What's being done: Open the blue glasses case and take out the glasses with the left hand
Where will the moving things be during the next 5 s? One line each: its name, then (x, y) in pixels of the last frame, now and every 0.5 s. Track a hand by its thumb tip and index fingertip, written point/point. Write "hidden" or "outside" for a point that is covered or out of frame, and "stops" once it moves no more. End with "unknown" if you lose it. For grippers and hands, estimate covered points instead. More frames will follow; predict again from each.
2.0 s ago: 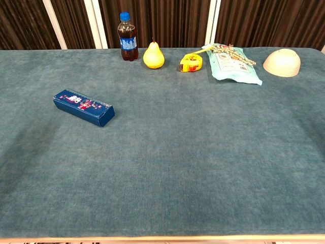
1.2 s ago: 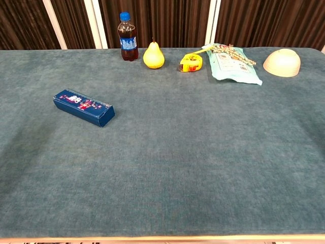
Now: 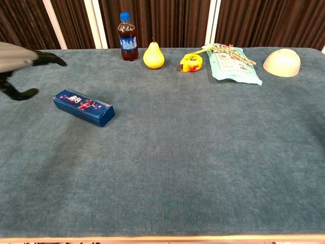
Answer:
left robot hand: (37, 91)/(66, 65) (62, 99)/(87, 82) (62, 107)/(86, 90) (45, 107)/(69, 89) (48, 111)/(70, 79) (52, 110)/(75, 79) (56, 111)/(78, 82) (58, 110)/(80, 83) (57, 109)/(79, 84) (56, 103)/(78, 83) (56, 96)/(75, 80)

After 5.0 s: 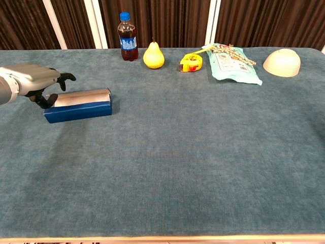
blue glasses case: (78, 106) (79, 102) (80, 104) (80, 104) (77, 106) (71, 117) (70, 128) (72, 130) (72, 130) (66, 134) (52, 143)
thin-framed glasses: hidden hidden hidden hidden hidden hidden (85, 119) (87, 119) (87, 119) (79, 122) (62, 127)
left robot hand: (56, 96)/(75, 80) (49, 93)/(68, 73) (41, 99)/(65, 70) (35, 123)/(59, 100) (34, 130)/(53, 112) (47, 141)/(66, 125) (71, 144)/(92, 126) (83, 116)/(109, 93) (81, 119)/(107, 99) (61, 123)/(85, 107) (33, 126)/(56, 111)

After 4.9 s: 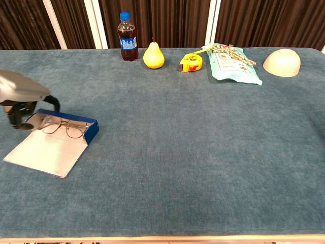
blue glasses case: (52, 142) (51, 144) (50, 144) (50, 144) (50, 143) (51, 137) (52, 123) (50, 119) (47, 119) (47, 116) (47, 115)
thin-framed glasses: (63, 127) (58, 129) (57, 129) (57, 129) (57, 128) (58, 120) (58, 107) (56, 105) (53, 106) (52, 105) (53, 104)
left robot hand: (33, 127)/(57, 111) (32, 121)/(50, 110) (53, 122)/(63, 114) (57, 123)/(64, 115) (56, 120)/(63, 114) (57, 112)/(64, 107) (57, 98)/(64, 92) (54, 95)/(61, 88) (52, 96)/(58, 89) (50, 93)/(56, 86) (50, 91)/(56, 84)

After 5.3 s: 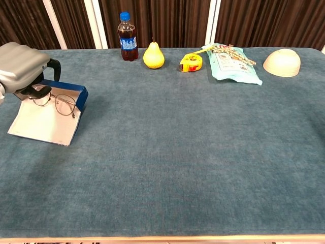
blue glasses case: (48, 112) (51, 111) (53, 113) (56, 115) stops
thin-framed glasses: (53, 101) (47, 123) (44, 138) (44, 138) (44, 138) (44, 138) (44, 138) (44, 139) (45, 139) (60, 137) (112, 134)
left robot hand: (51, 88)/(56, 81) (52, 88)/(58, 81) (50, 93)/(58, 77) (43, 102)/(52, 80) (26, 122)/(31, 111) (31, 133)/(35, 126) (42, 134)/(45, 129) (44, 135)/(47, 132) (45, 136)/(47, 133) (60, 133)/(62, 130) (111, 131)/(113, 127)

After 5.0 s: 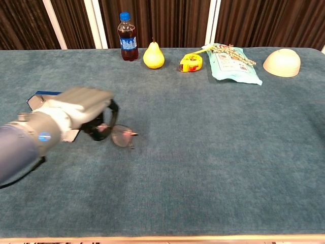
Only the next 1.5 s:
thin-framed glasses: (110, 134) (138, 130) stops
left robot hand: (109, 131)/(111, 128) (135, 125)/(138, 120) (128, 117)/(136, 97) outside

